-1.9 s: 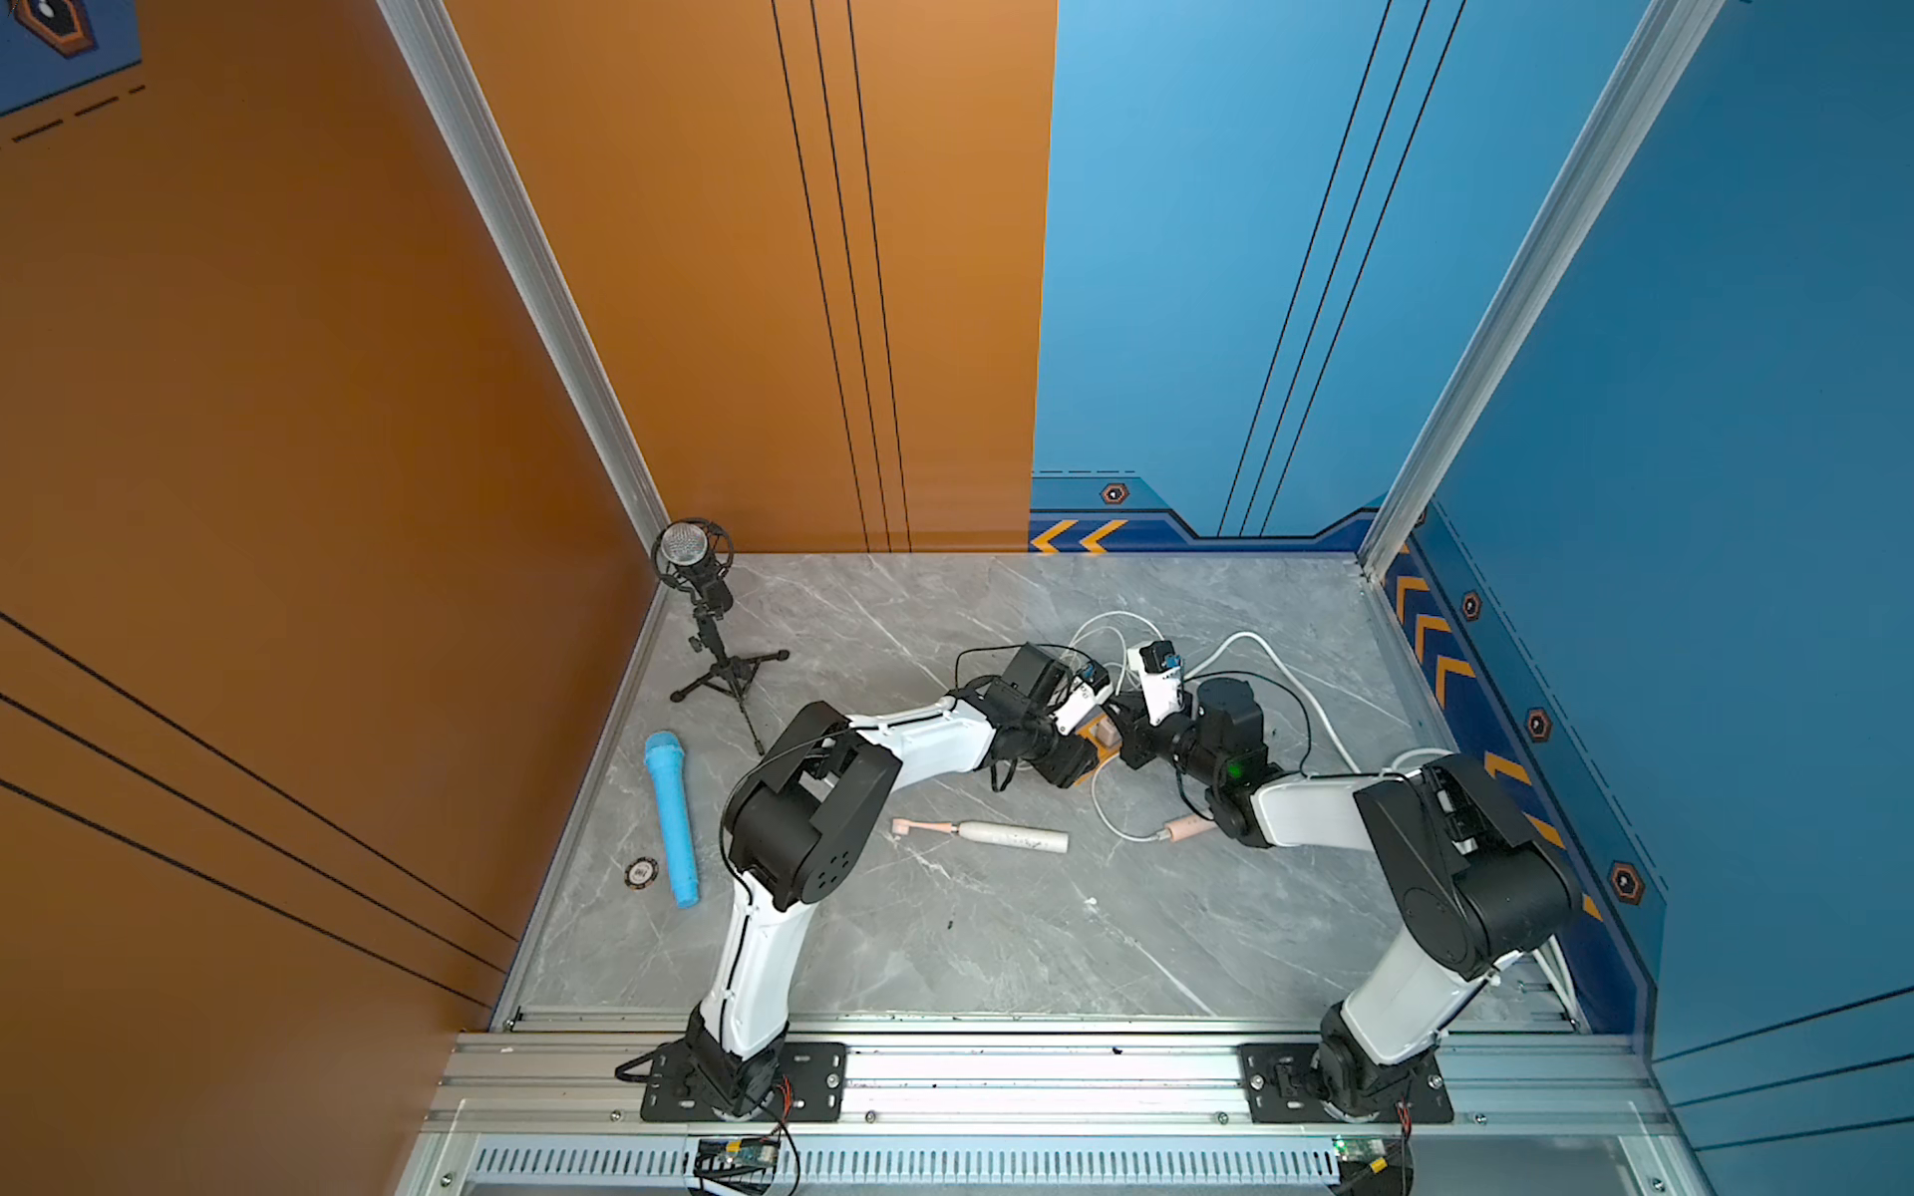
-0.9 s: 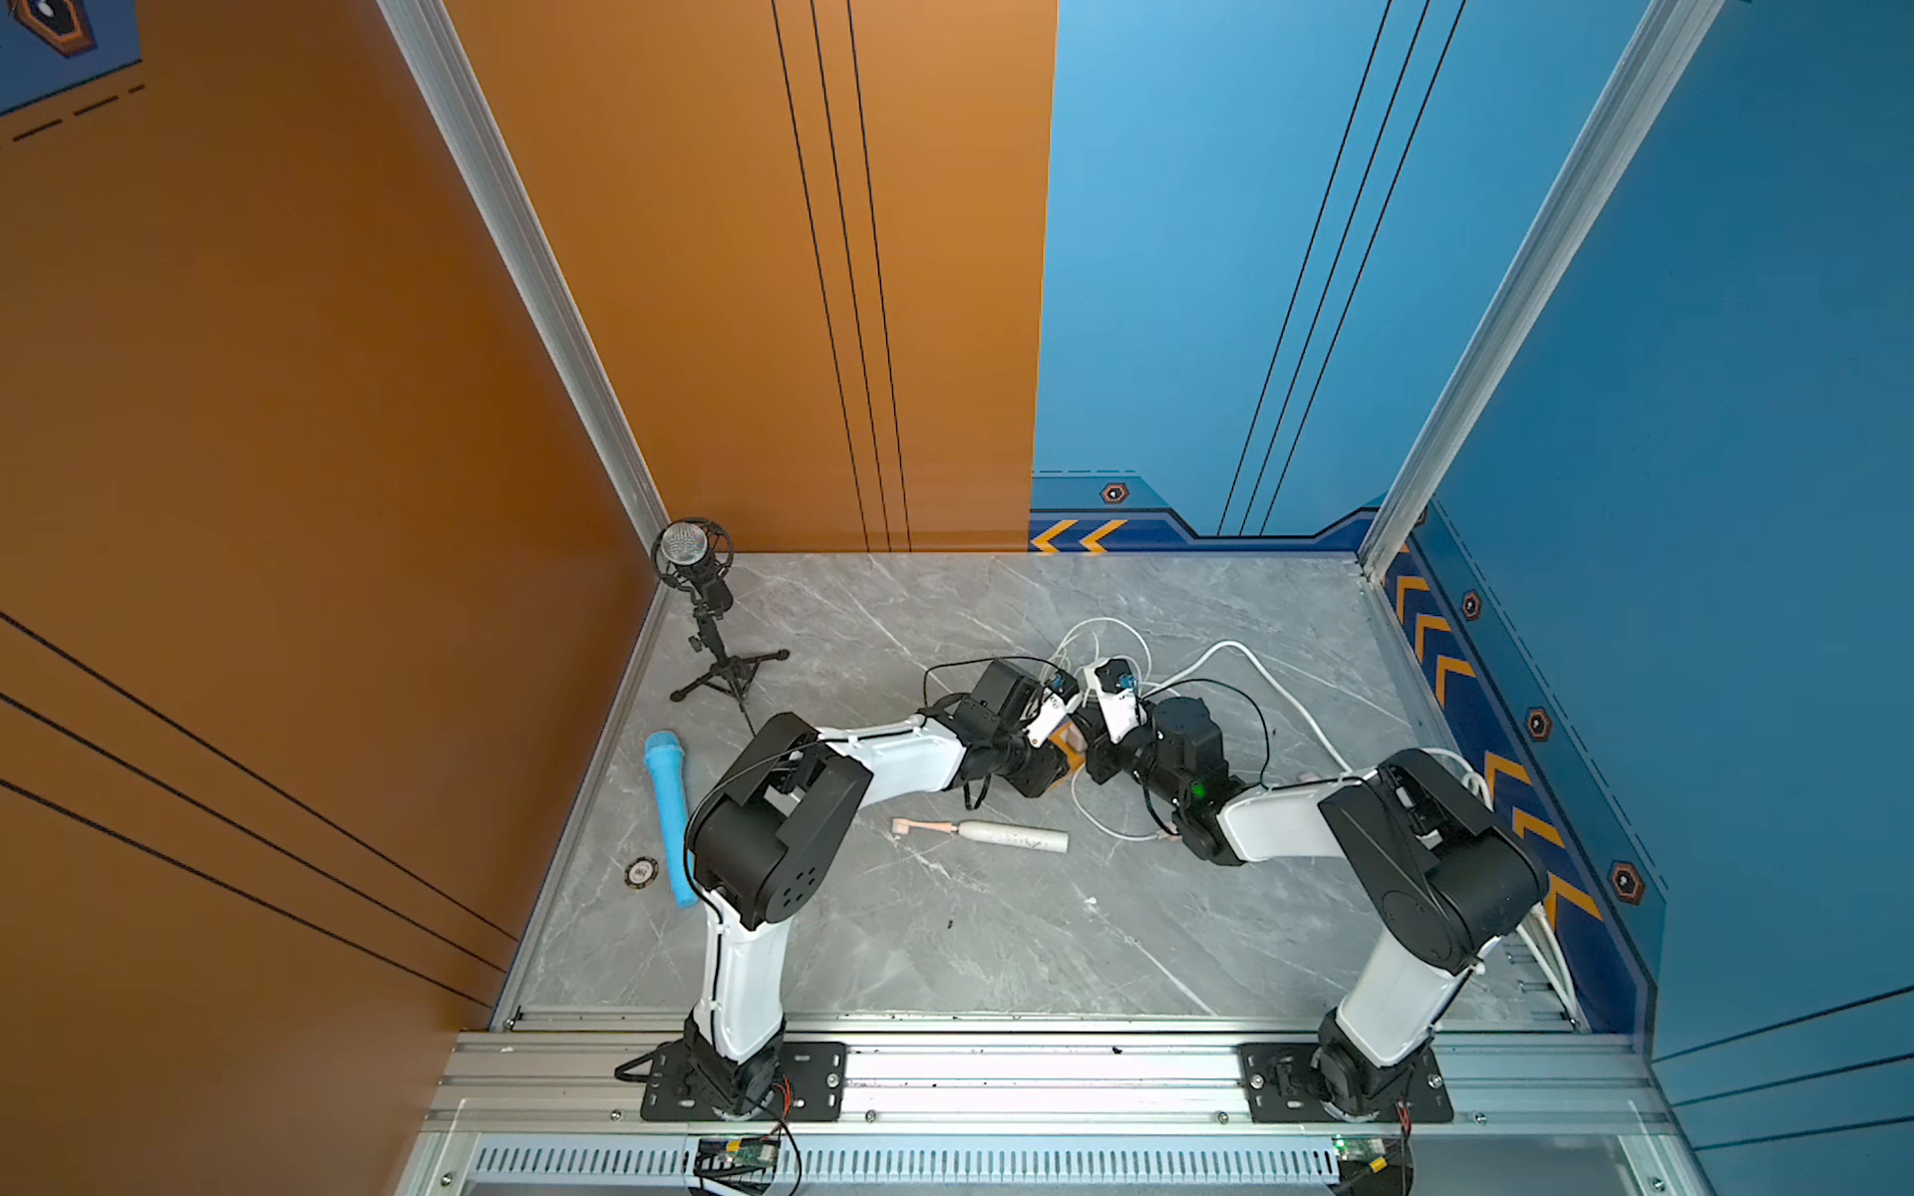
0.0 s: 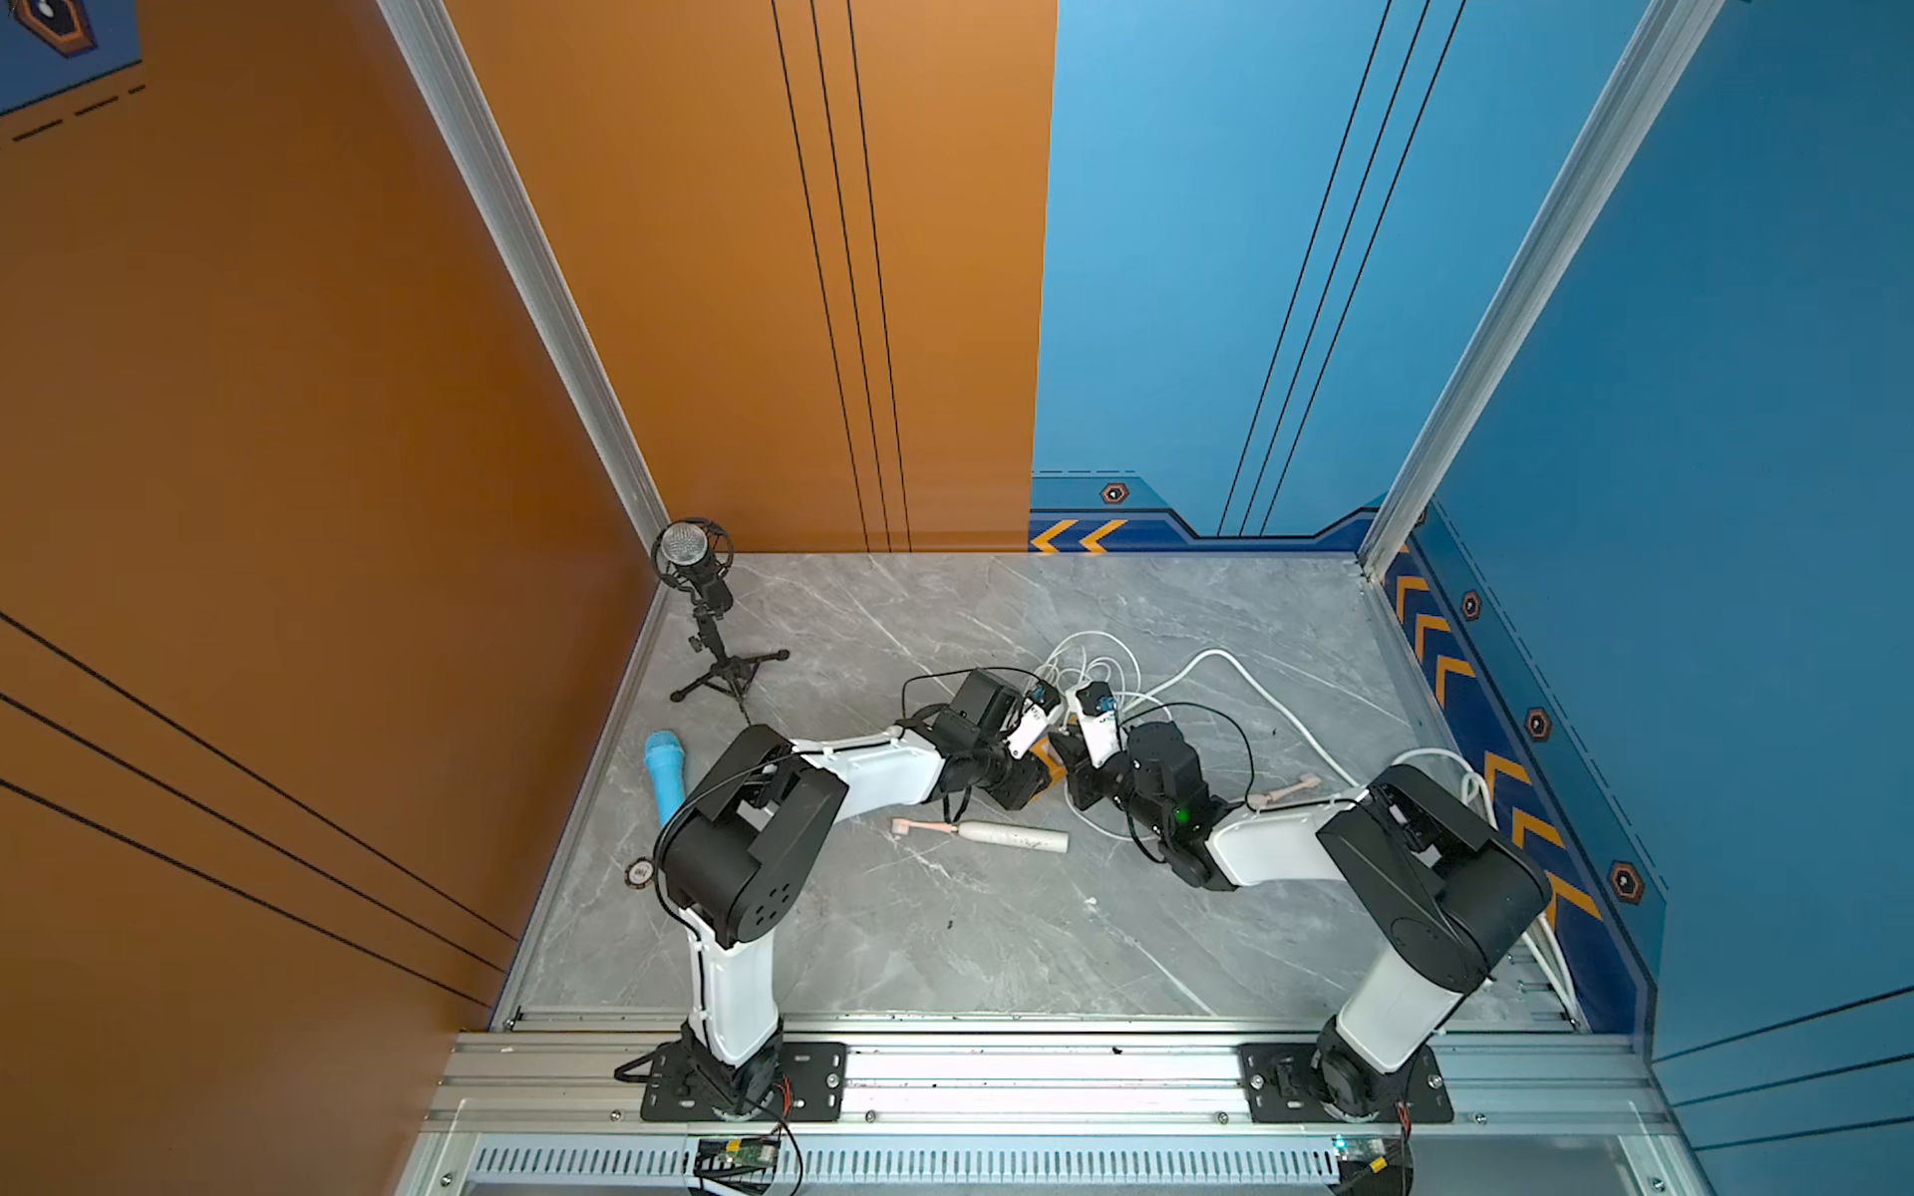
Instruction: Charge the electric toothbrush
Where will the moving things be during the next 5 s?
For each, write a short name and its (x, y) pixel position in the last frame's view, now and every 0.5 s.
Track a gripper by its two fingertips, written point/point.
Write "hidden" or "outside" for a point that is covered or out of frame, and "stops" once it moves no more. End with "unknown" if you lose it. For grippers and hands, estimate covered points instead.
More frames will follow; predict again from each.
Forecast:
white charging cable: (1059, 676) (1050, 682) (1035, 691) (1033, 691) (1031, 691) (1029, 694) (1026, 697) stops
left gripper: (1047, 780)/(1032, 753) (1044, 777)/(1029, 750) (1011, 750)/(1005, 733) (1011, 745)/(1005, 727) (1010, 740)/(1004, 722) (1008, 736)/(1002, 718) (1005, 727)/(999, 709) (975, 706)/(972, 691) stops
right gripper: (1056, 745)/(1068, 727) (1068, 721)/(1077, 703) (1068, 700)/(1074, 682) (1062, 718)/(1068, 700) (1060, 733)/(1066, 715) (1065, 745)/(1071, 724) (1062, 724)/(1068, 706) (1110, 601)/(1110, 583) (1095, 628)/(1102, 613) (1089, 631)/(1093, 612) (1081, 636)/(1087, 620)

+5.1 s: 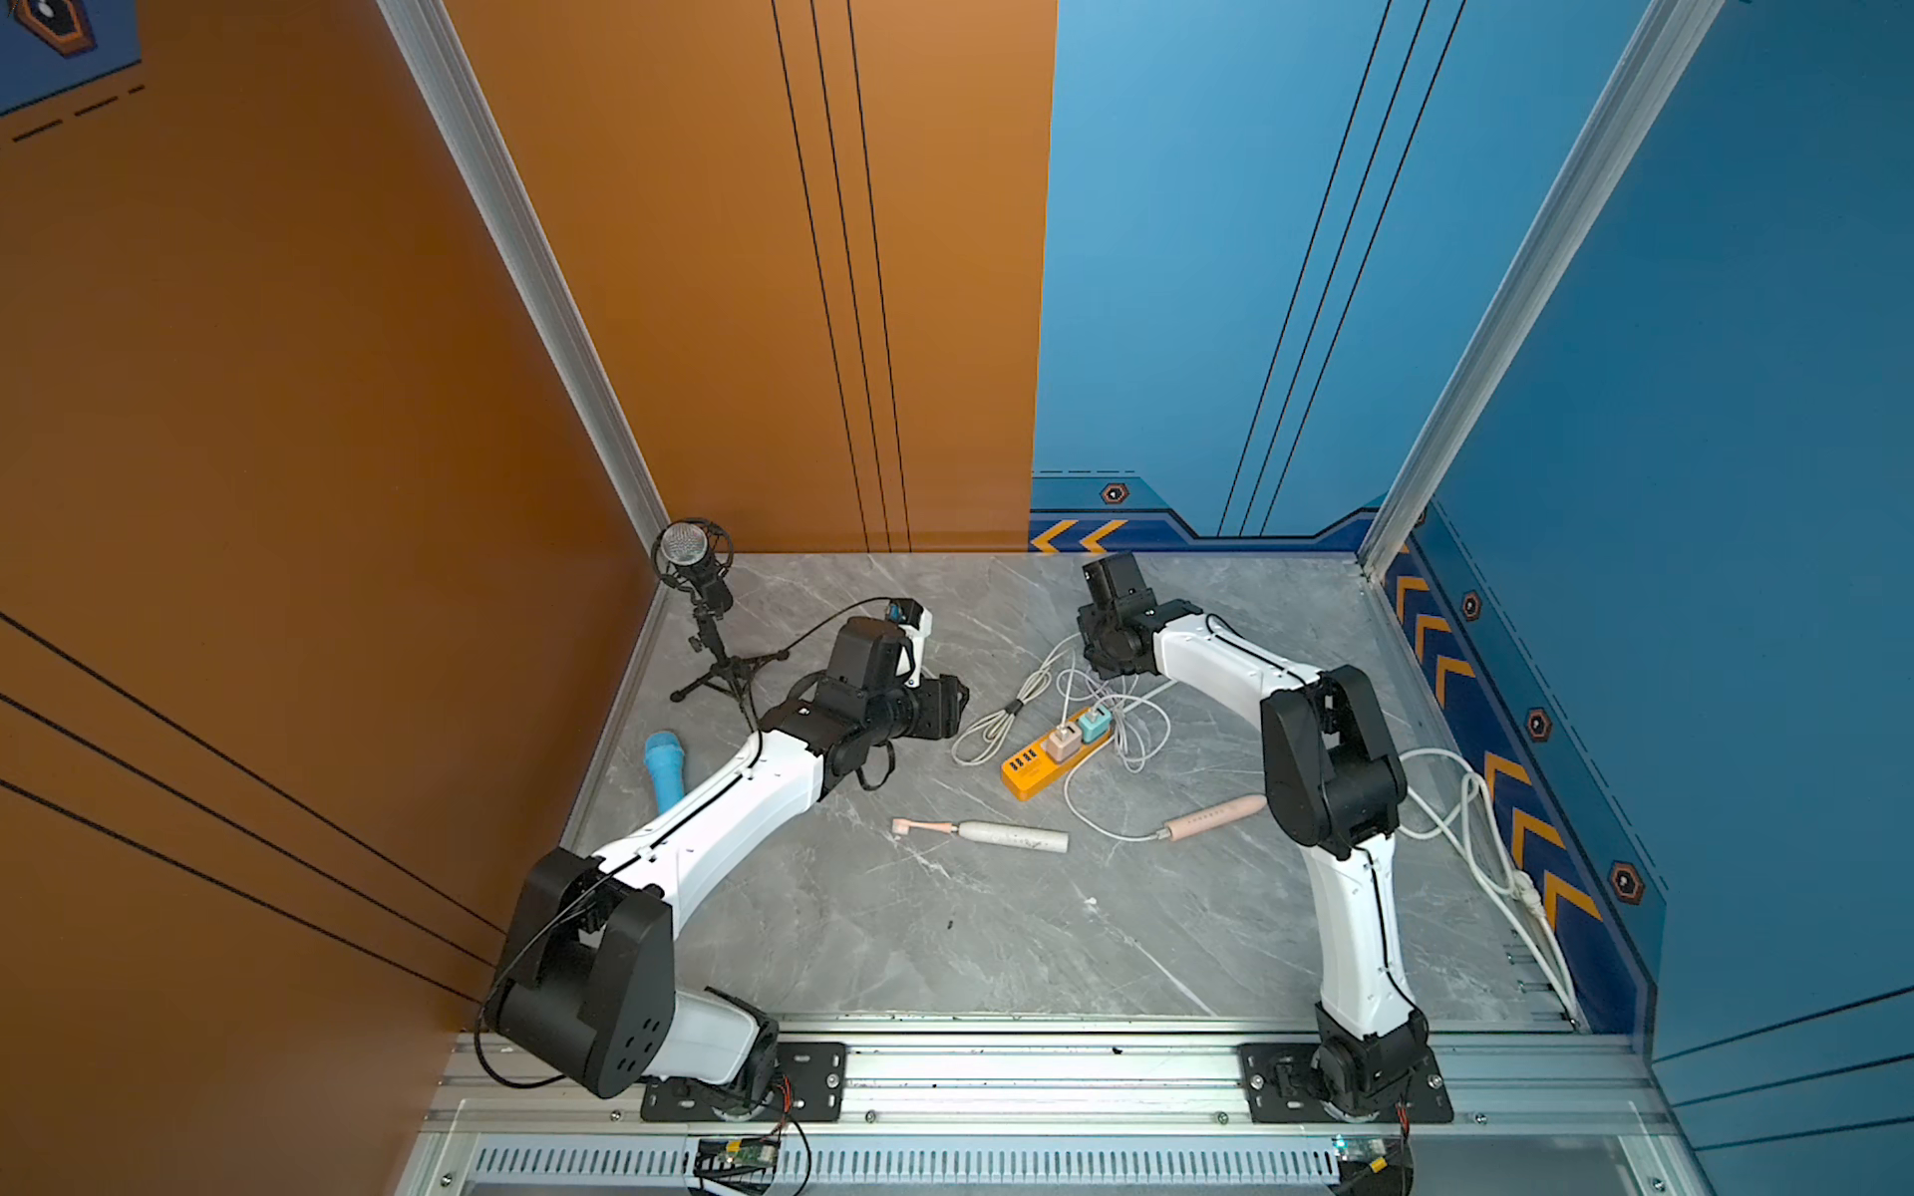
white charging cable: (1017, 706) (1014, 703) (1005, 715) (1005, 731) (1008, 744) (1006, 744) (1006, 733) (1015, 726) (1020, 724) (1021, 724) (1052, 713)
left gripper: (966, 703)/(963, 688) (924, 697)/(921, 679) (952, 650)/(949, 636) (1001, 636)/(998, 619) (1029, 638)/(1026, 621) (1022, 632)/(1019, 621) (1021, 637)/(1016, 629) (1061, 657)/(1052, 651) (1068, 664)/(1059, 658) (1068, 664)/(1059, 658) (1052, 707)/(1045, 696)
right gripper: (1080, 637)/(1086, 622) (1053, 601)/(1059, 589) (1014, 622)/(1018, 613) (994, 652)/(995, 643) (990, 676)/(990, 665) (994, 689)/(996, 673) (1036, 669)/(1035, 647) (1098, 608)/(1085, 578) (1080, 592)/(1074, 562) (1084, 575)/(1079, 558) (1106, 571)/(1104, 559)

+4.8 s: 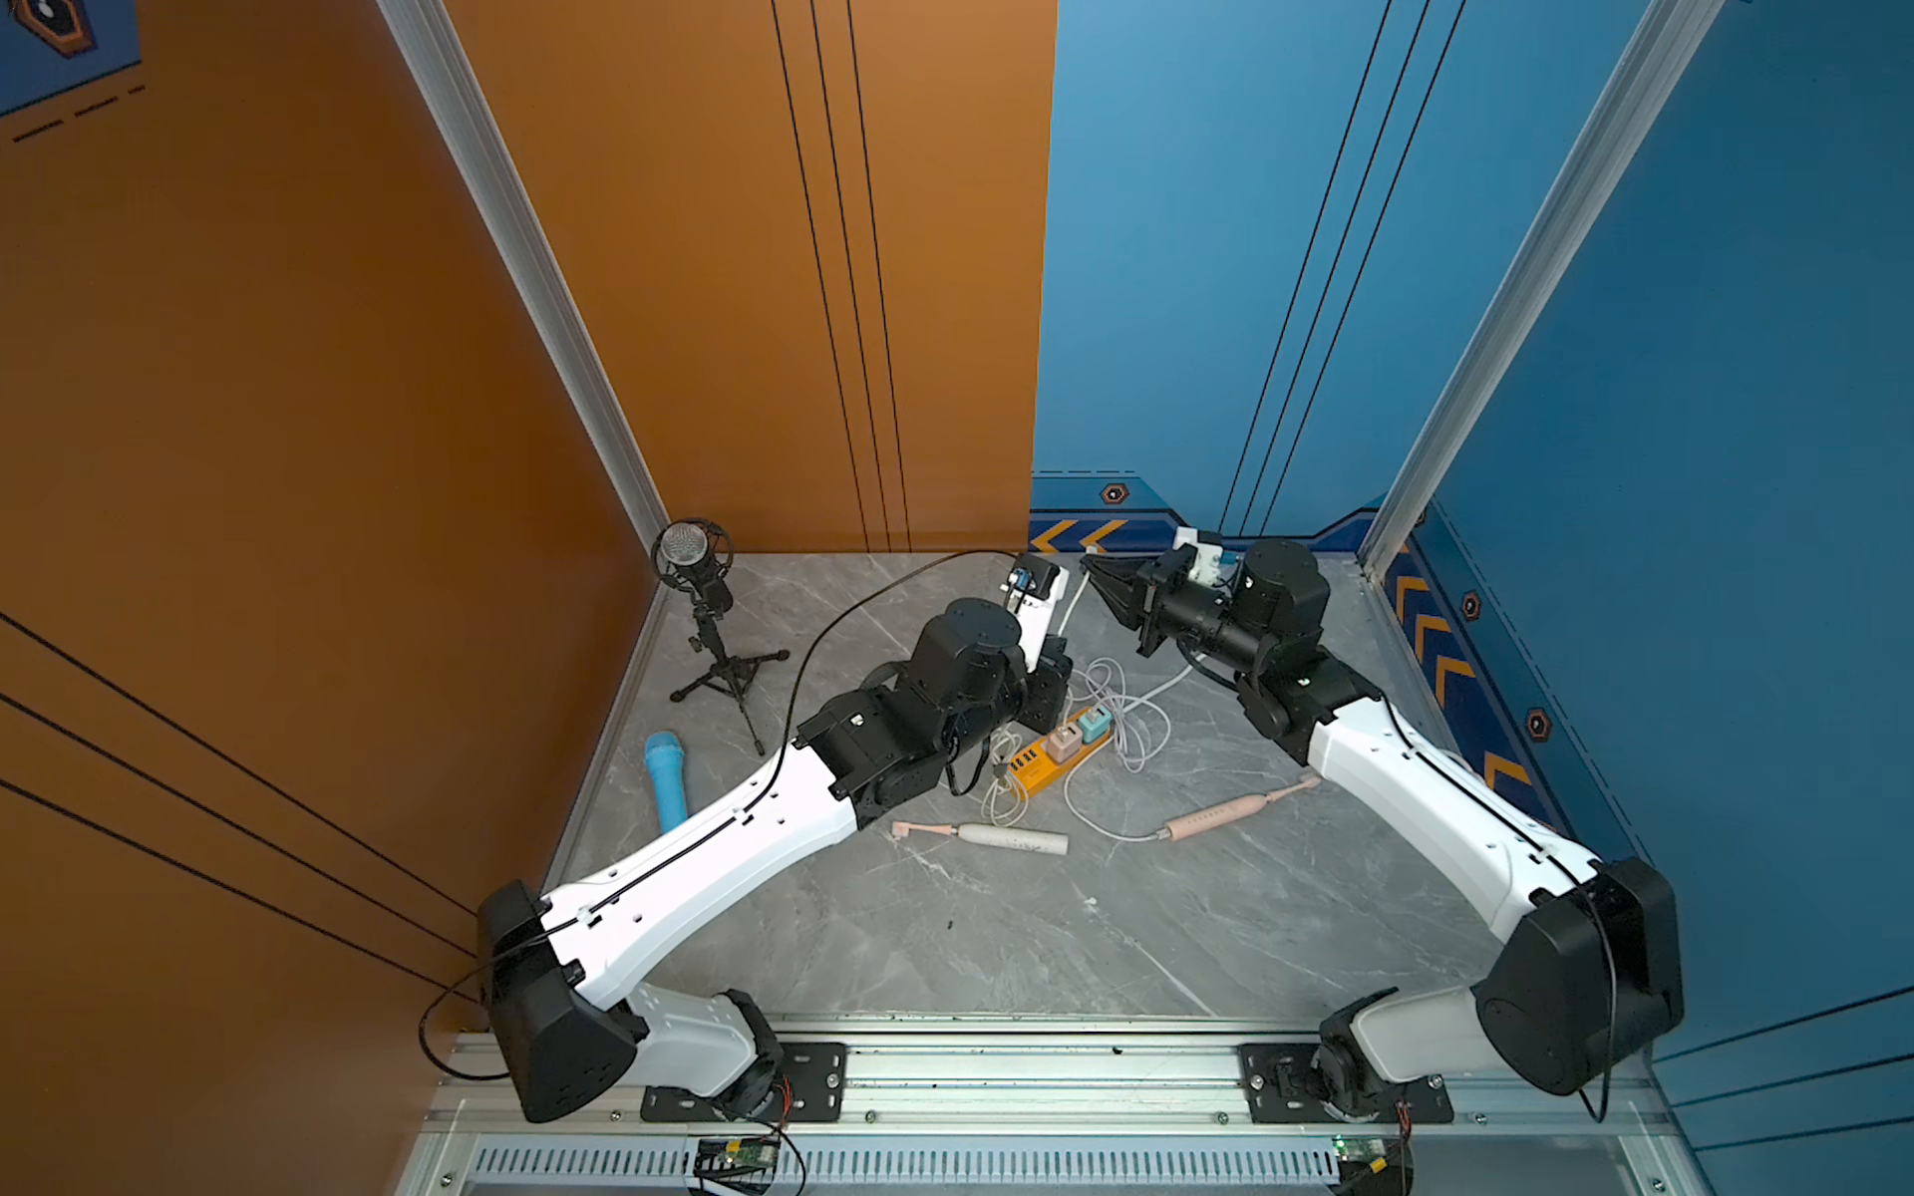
white electric toothbrush: (981, 834) (981, 834) (981, 834) (981, 834) (981, 836) (981, 839) (972, 835) (927, 800) (863, 739) (832, 686) (850, 608)
white charging cable: (1023, 724) (1096, 697) (1155, 668) (1148, 631) (1113, 621) (1091, 620) (1065, 623) (1018, 636) (966, 704) (941, 788) (937, 792)
left gripper: (1068, 664)/(1059, 658) (1029, 772)/(1025, 752) (1001, 858)/(1001, 827) (1004, 855)/(1008, 822) (991, 852)/(997, 825) (982, 851)/(990, 830) (965, 846)/(976, 826) (917, 809)/(932, 791) (854, 747)/(869, 730) (825, 695)/(839, 678) (851, 620)/(863, 602)
right gripper: (1086, 568)/(1083, 556) (1137, 575)/(1136, 564) (1178, 563)/(1178, 554) (1151, 491)/(1151, 482) (1067, 496)/(1067, 487) (1031, 491)/(1031, 482) (992, 502)/(992, 493) (926, 536)/(926, 527) (909, 609)/(909, 600) (932, 707)/(932, 698) (918, 728)/(918, 719)

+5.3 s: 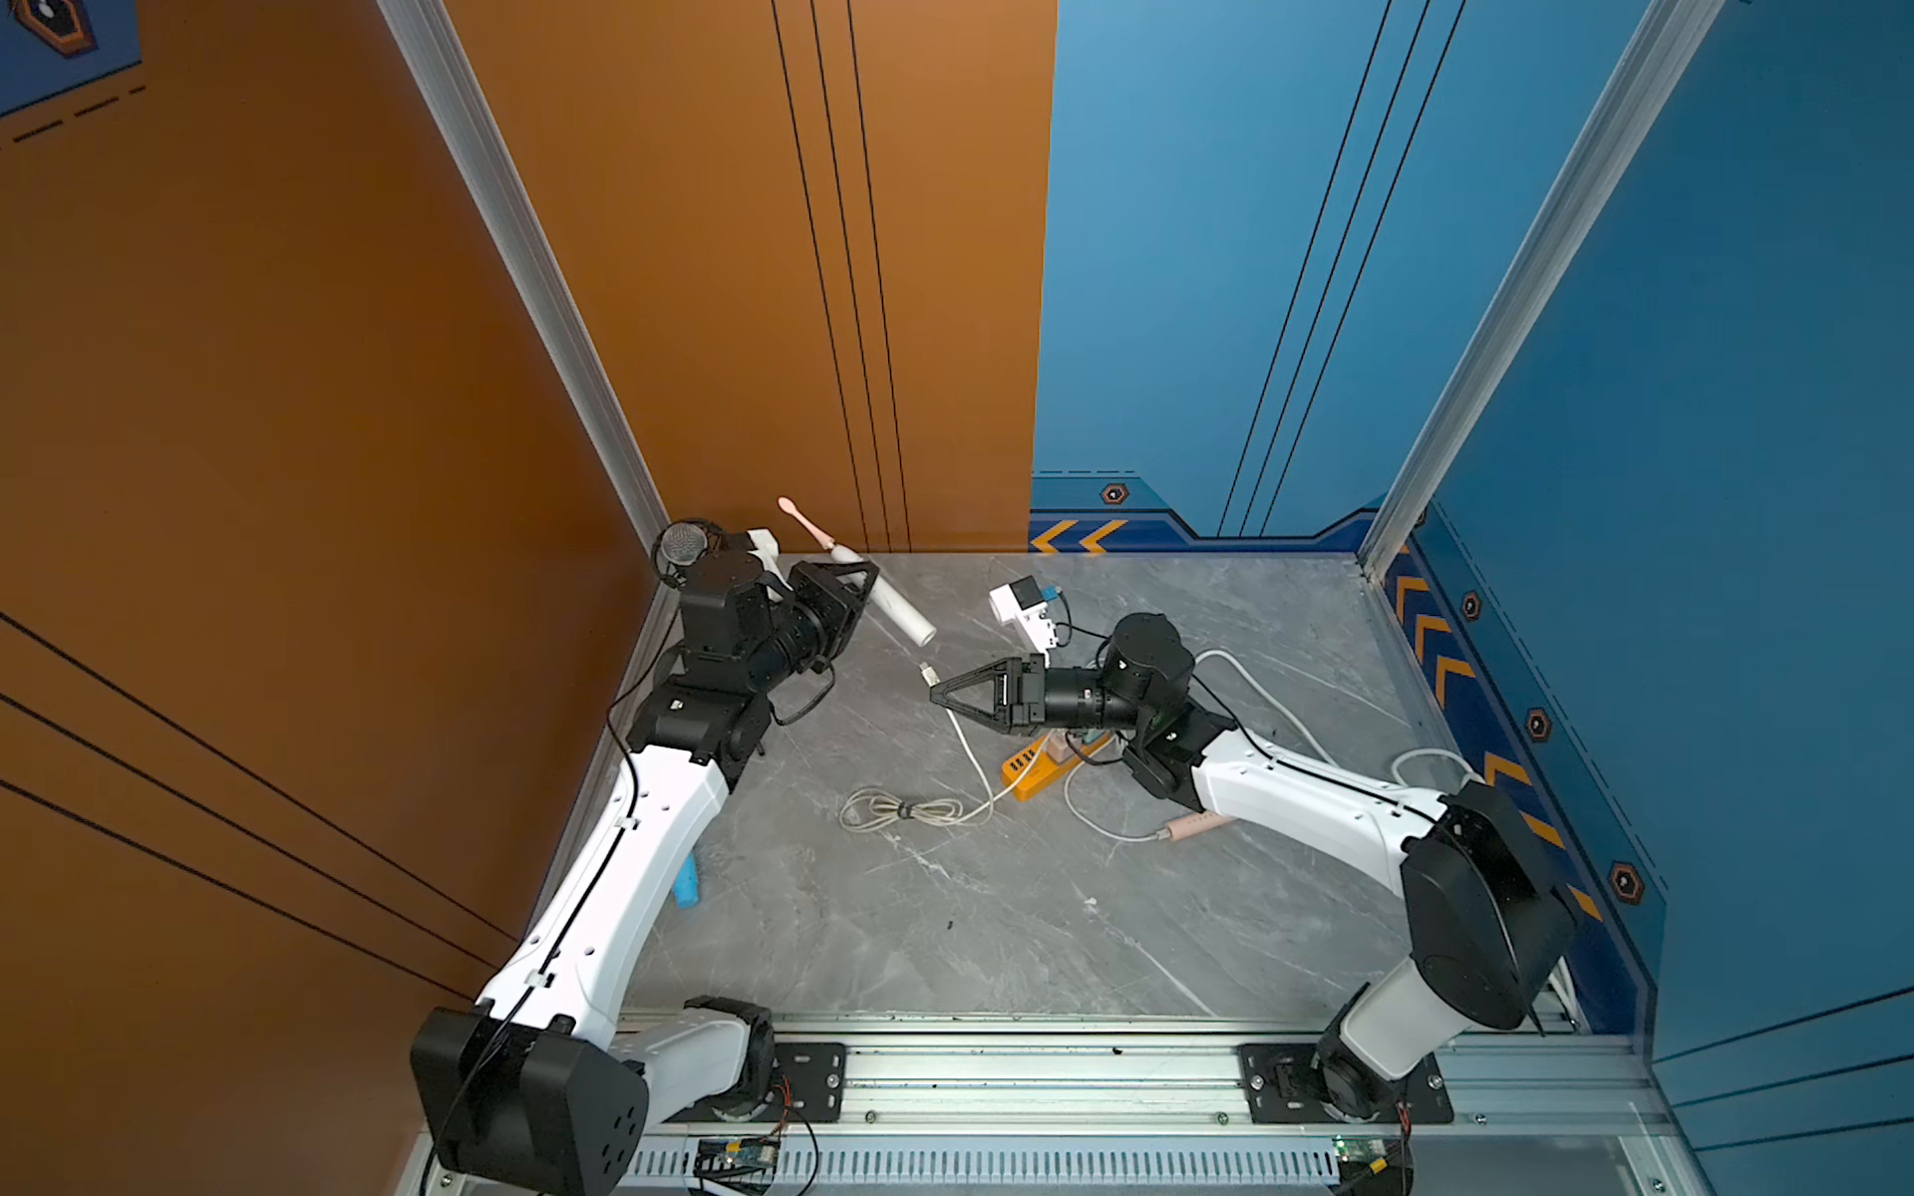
white electric toothbrush: (861, 574) (864, 559) (867, 559) (878, 553) (889, 546) (901, 540) (919, 535) (937, 528) (928, 591) (911, 695) (920, 751)
white charging cable: (939, 780) (945, 774) (948, 771) (947, 770) (946, 769) (946, 768) (948, 768) (945, 770) (940, 791) (938, 815) (947, 830)
left gripper: (864, 589)/(876, 568) (867, 574)/(879, 553) (870, 571)/(882, 550) (879, 565)/(891, 544) (887, 558)/(899, 537) (898, 553)/(910, 533) (919, 553)/(931, 535) (937, 552)/(949, 534) (930, 611)/(938, 594) (908, 703)/(922, 692) (909, 750)/(930, 742)
right gripper: (927, 697)/(927, 688) (942, 667)/(942, 658) (939, 658)/(939, 649) (942, 658)/(942, 649) (945, 658)/(945, 649) (950, 660)/(950, 651) (957, 670)/(957, 661) (960, 672)/(960, 662) (988, 687)/(988, 673) (1054, 690)/(1055, 674) (1117, 699)/(1122, 677)

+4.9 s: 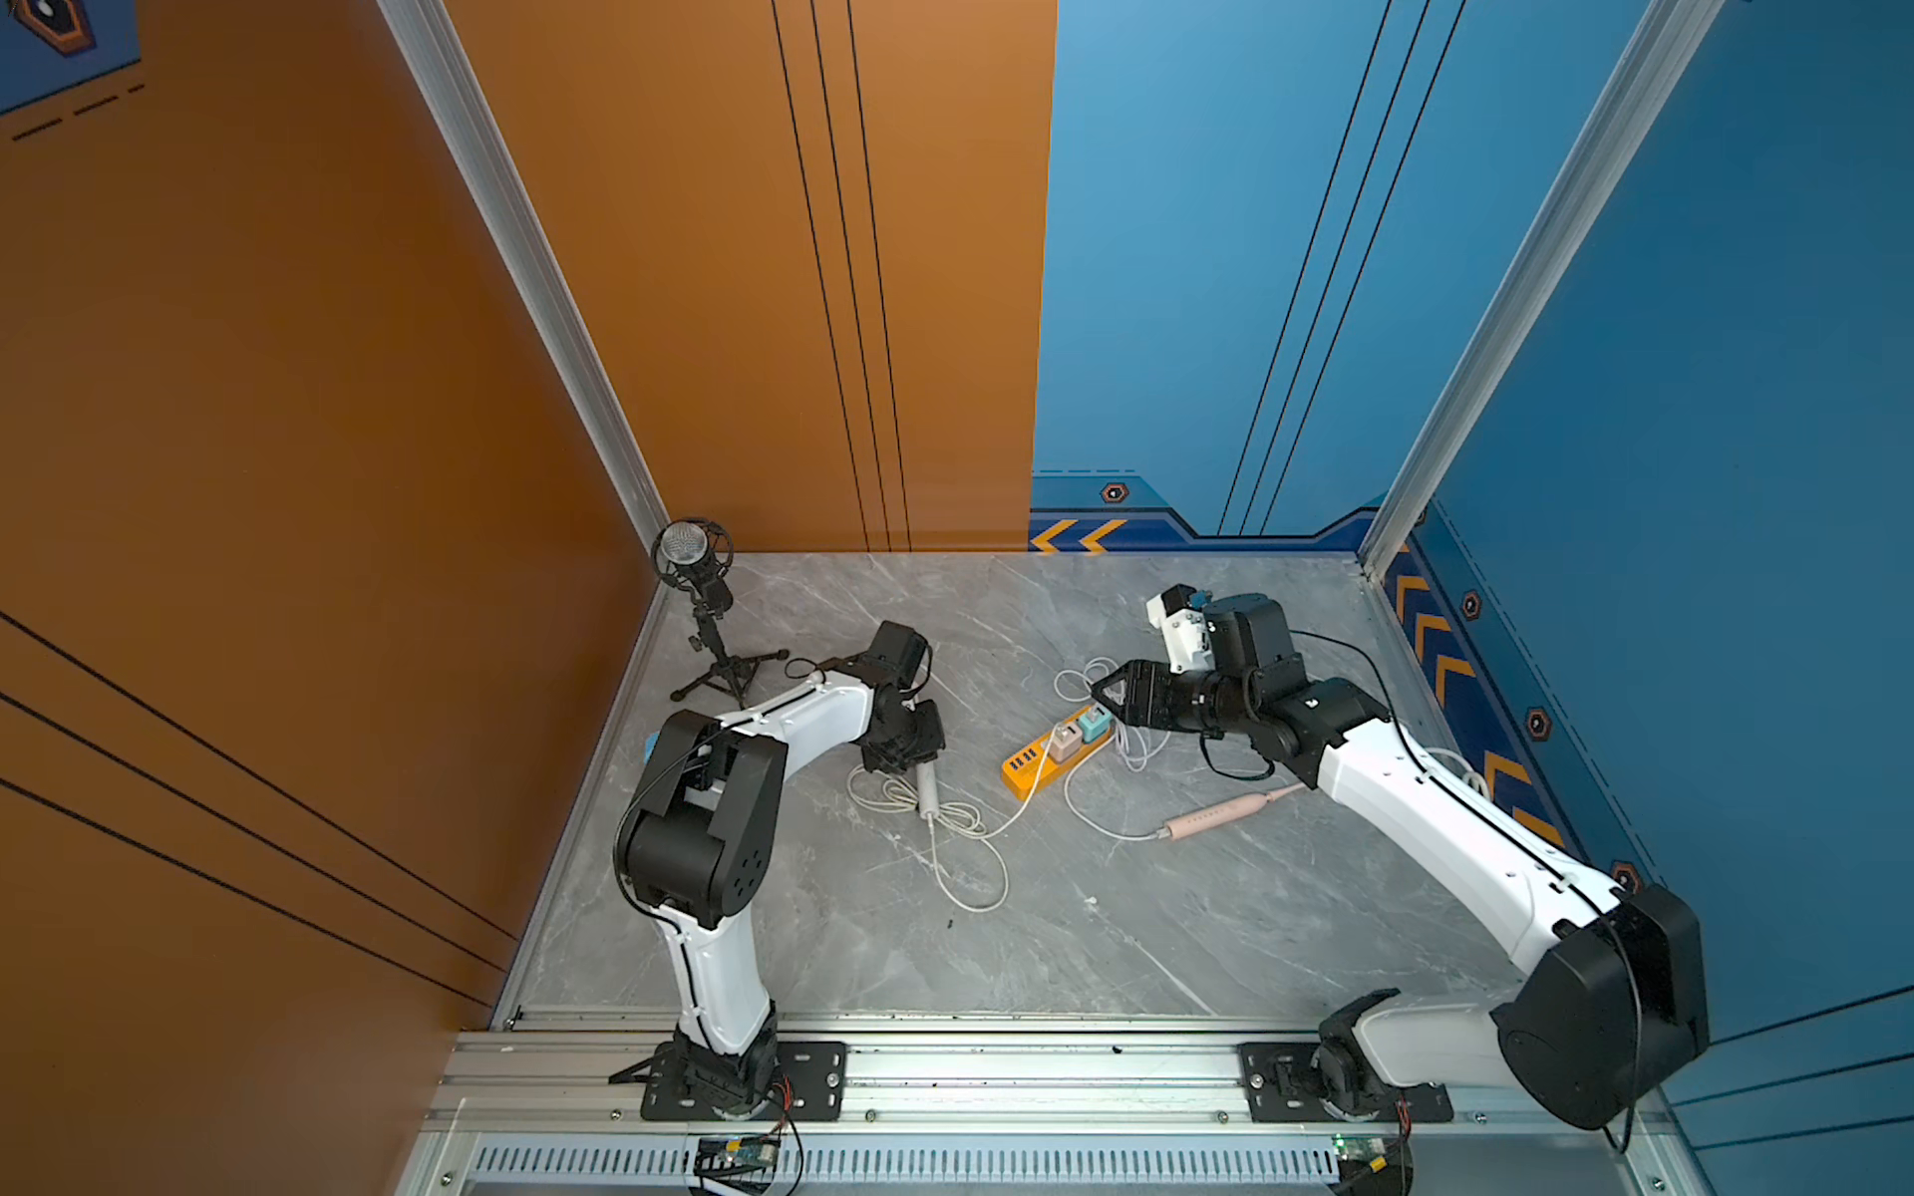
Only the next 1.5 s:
left gripper: (912, 750)/(936, 747) (894, 747)/(903, 721) (760, 783)/(790, 783) (739, 768)/(808, 768)
right gripper: (1092, 700)/(1095, 682) (1217, 697)/(1229, 658) (1265, 759)/(1274, 724) (1241, 771)/(1250, 739)

